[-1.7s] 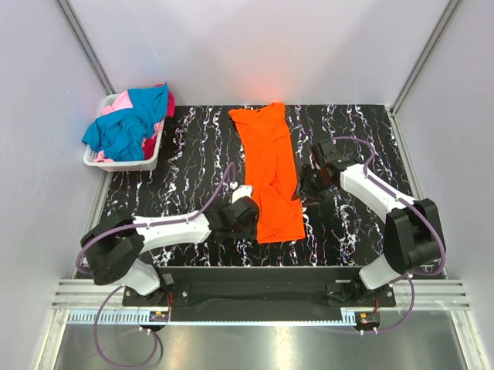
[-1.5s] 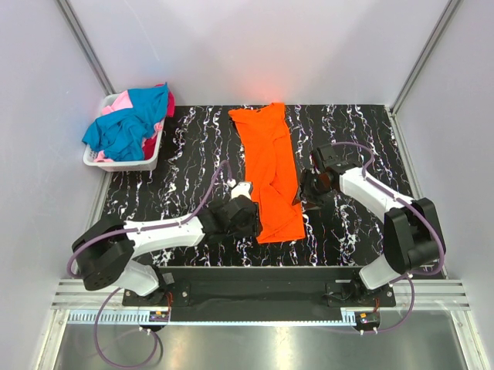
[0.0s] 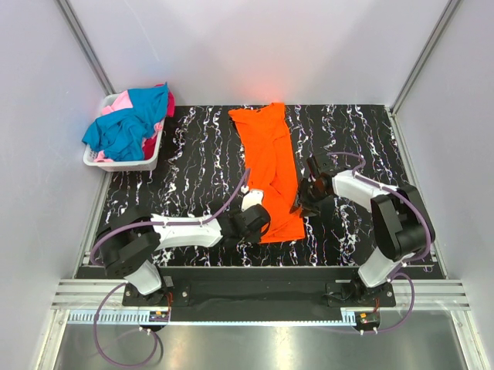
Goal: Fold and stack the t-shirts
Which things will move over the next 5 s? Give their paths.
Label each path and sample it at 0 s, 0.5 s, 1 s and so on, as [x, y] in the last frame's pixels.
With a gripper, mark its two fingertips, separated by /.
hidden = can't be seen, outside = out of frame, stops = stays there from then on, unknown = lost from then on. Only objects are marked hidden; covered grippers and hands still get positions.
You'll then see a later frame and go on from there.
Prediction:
orange t-shirt: [272, 173] [272, 173] [272, 173] [272, 173] [271, 172] [271, 174] [271, 178] [267, 183] stops
robot's left gripper: [253, 231]/[259, 232] [255, 232]/[256, 232] [255, 232]/[256, 232] [255, 232]/[256, 232] [252, 232]/[252, 232] [249, 231]/[249, 231] [247, 234]/[247, 234] [237, 243]/[237, 243] [232, 256]/[244, 257] [217, 248]/[233, 241] [235, 242]/[247, 235]
robot's right gripper: [291, 212]/[300, 215] [294, 214]/[297, 215] [292, 209]/[296, 211] [292, 213]/[295, 214] [292, 213]/[292, 213] [296, 222]/[296, 222] [295, 239]/[297, 240] [294, 238]/[298, 240] [290, 240]/[295, 242] [284, 238]/[297, 242] [280, 240]/[292, 245]

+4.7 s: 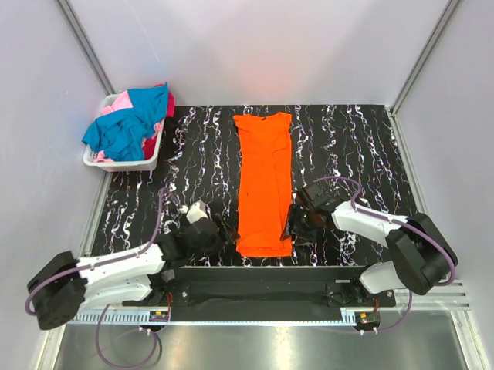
orange t-shirt: [265, 185] [265, 185] [266, 187] [268, 194] [266, 189] [262, 173] [263, 166] stops
robot's left gripper: [225, 243]/[238, 235] [240, 242]/[248, 238] [245, 243]/[245, 242] [247, 250]/[247, 250] [242, 246]/[242, 246] [234, 194]/[234, 194] [241, 168]/[241, 168] [235, 164]/[239, 162] [230, 160]/[238, 158] [226, 201]/[239, 195] [236, 199]/[247, 192]
robot's right gripper: [282, 239]/[295, 243] [280, 242]/[291, 247] [286, 251]/[286, 251] [292, 258]/[292, 258] [291, 239]/[291, 239] [276, 193]/[276, 193] [283, 168]/[283, 168] [282, 159]/[289, 161] [292, 174]/[299, 176] [288, 196]/[297, 200] [284, 199]/[292, 204]

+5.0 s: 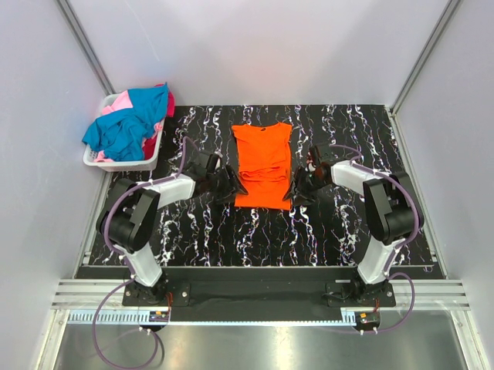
orange t-shirt: [263, 165] [263, 165] [263, 167] [263, 168] [264, 168] [265, 166] [266, 163] [267, 150] [268, 151] [266, 153] [264, 156]
robot's left gripper: [236, 199]/[247, 192] [241, 200]/[243, 198] [238, 198]/[238, 198] [233, 191]/[233, 191] [234, 183]/[234, 183] [240, 160]/[240, 160] [238, 144]/[238, 144] [229, 134]/[243, 128] [231, 137]/[245, 130] [255, 154]/[261, 150] [245, 165]/[251, 163]
robot's right gripper: [284, 199]/[292, 204] [285, 203]/[287, 204] [287, 200]/[287, 200] [290, 190]/[290, 190] [293, 185]/[293, 185] [291, 161]/[291, 161] [285, 141]/[285, 141] [281, 124]/[287, 127] [288, 131]/[294, 134] [276, 145]/[281, 147] [282, 159]/[285, 160]

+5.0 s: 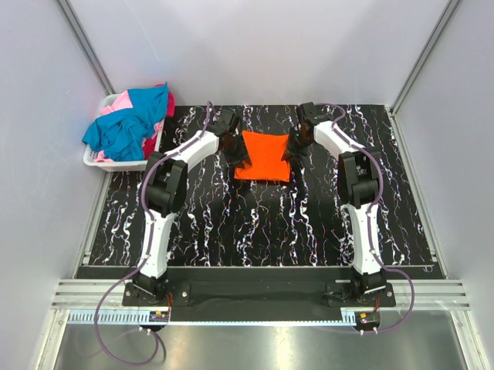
robot's left gripper: [245, 166]/[251, 164] [238, 174]/[243, 172] [233, 169]/[243, 165] [241, 151]/[250, 146] [238, 152]/[247, 147] [234, 154]/[242, 149] [237, 152]/[245, 147] [240, 144]/[248, 139] [243, 137]/[251, 132] stops
robot's right gripper: [283, 160]/[285, 161] [297, 162]/[299, 163] [291, 146]/[294, 146] [268, 135]/[272, 136] [269, 149]/[272, 150] [285, 148]/[288, 150] [286, 148]/[290, 149] [278, 141]/[281, 143] [276, 139]/[280, 141] [270, 139]/[274, 140] [275, 147]/[279, 148]

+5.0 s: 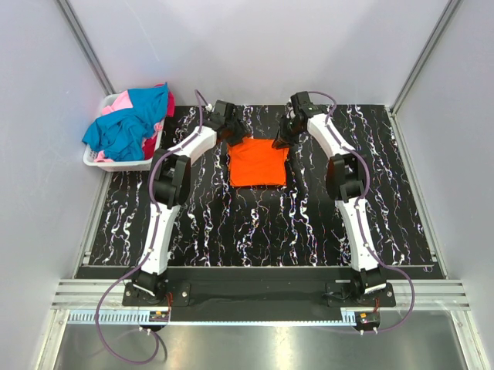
robot's left gripper: [241, 140]/[249, 134] [238, 140]/[246, 134] [231, 141]/[239, 135] [236, 139]/[246, 132] [224, 122]/[237, 113] [214, 150]/[229, 140] [206, 158]/[222, 150] [205, 155]/[222, 147] [205, 155]/[221, 146] [202, 159]/[217, 150] [198, 159]/[214, 150]
robot's right gripper: [274, 147]/[277, 148] [284, 152]/[288, 154] [290, 154]/[293, 155] [291, 154]/[298, 157] [290, 157]/[308, 163] [288, 156]/[308, 163] [284, 144]/[303, 151] [278, 149]/[295, 156] [270, 149]/[283, 156] [268, 147]/[276, 152] [266, 147]/[274, 152]

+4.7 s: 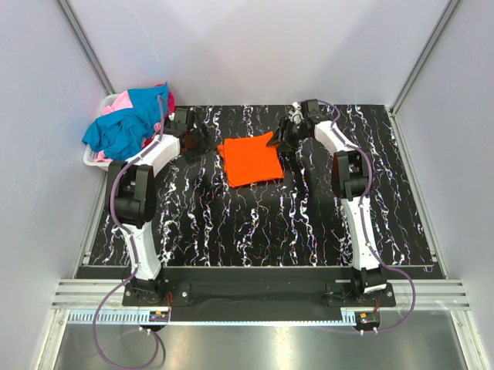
orange t-shirt: [252, 160] [251, 159] [270, 150] [317, 133] [350, 131] [366, 131] [367, 131] [367, 131] [367, 132] [372, 133] [379, 134]
robot's left gripper: [201, 159]/[216, 150] [197, 159]/[212, 149] [193, 162]/[209, 153] [195, 164]/[210, 154] [199, 157]/[215, 149] [201, 154]/[219, 145] [209, 151]/[228, 143] stops
robot's right gripper: [267, 147]/[275, 151] [270, 153]/[270, 153] [290, 144]/[290, 144] [340, 130]/[340, 130] [379, 127]/[379, 127] [385, 129]/[395, 130] [386, 122]/[400, 125] [337, 117]/[347, 120] [339, 130]/[348, 134] [351, 145]/[358, 149] [367, 150]/[374, 154]

